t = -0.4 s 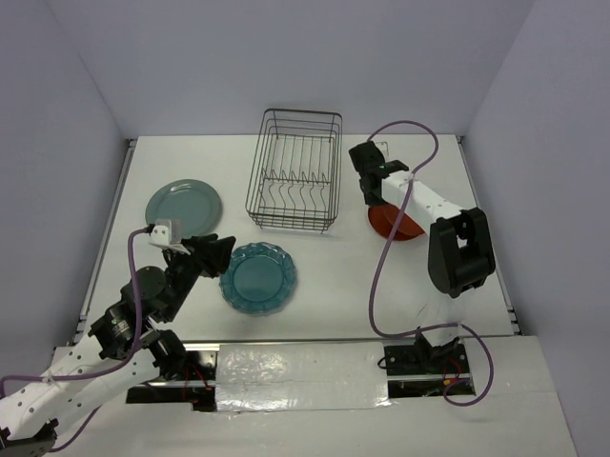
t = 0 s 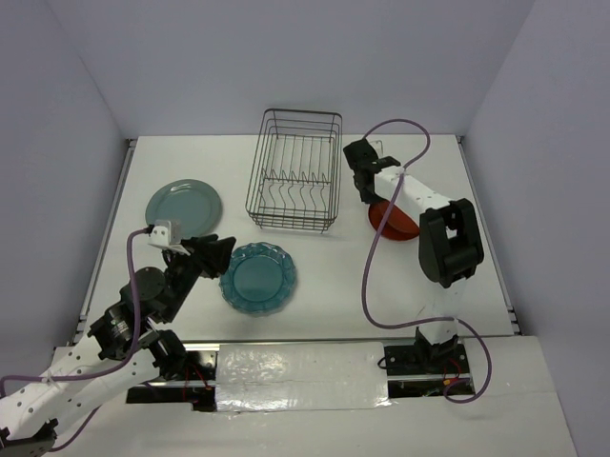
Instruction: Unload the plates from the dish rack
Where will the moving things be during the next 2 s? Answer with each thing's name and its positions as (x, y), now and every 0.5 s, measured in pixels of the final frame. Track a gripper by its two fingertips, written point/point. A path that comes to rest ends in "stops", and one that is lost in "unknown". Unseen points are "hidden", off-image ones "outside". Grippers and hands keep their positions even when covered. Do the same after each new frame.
robot's left gripper: (217, 234)/(234, 236) (217, 235)/(234, 237) (217, 235)/(234, 237) (215, 235)/(238, 238) (226, 238)/(255, 244)
robot's right gripper: (380, 201)/(383, 200) (375, 203)/(385, 202) (371, 205)/(383, 203) (357, 196)/(380, 195) (318, 220)/(346, 210)

